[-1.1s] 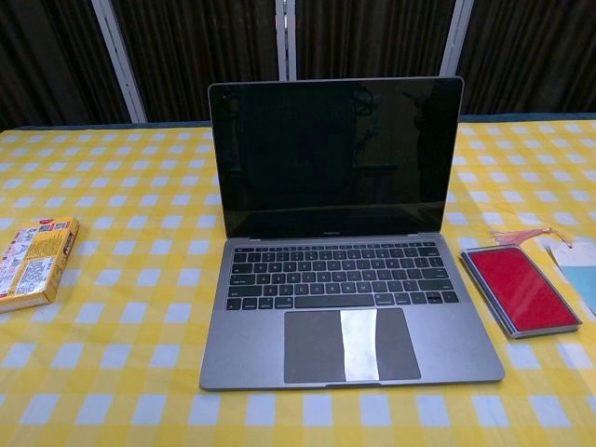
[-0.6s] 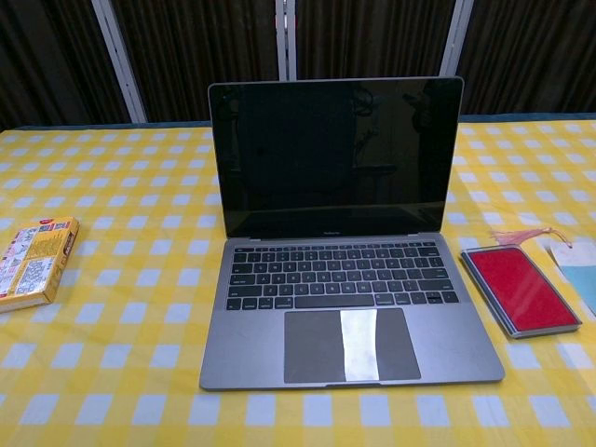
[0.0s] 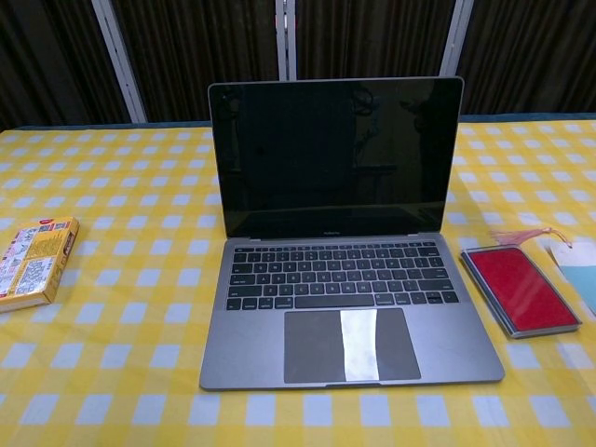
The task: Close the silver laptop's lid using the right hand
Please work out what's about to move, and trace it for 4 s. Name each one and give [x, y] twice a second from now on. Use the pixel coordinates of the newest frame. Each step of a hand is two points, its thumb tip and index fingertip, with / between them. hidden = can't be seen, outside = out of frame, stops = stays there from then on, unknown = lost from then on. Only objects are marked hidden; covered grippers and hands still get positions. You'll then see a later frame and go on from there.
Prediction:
silver laptop: [342, 236] [342, 236] [342, 236] [342, 236] [339, 245] [341, 284] [342, 316] stops
five-fingered robot hand: outside [459, 3]/[390, 8] [420, 42]/[365, 61] [411, 53]/[359, 76] [413, 63]/[352, 92] [432, 125]/[355, 163] [454, 212]/[378, 247] [464, 267]/[395, 294] [468, 279]/[400, 304]

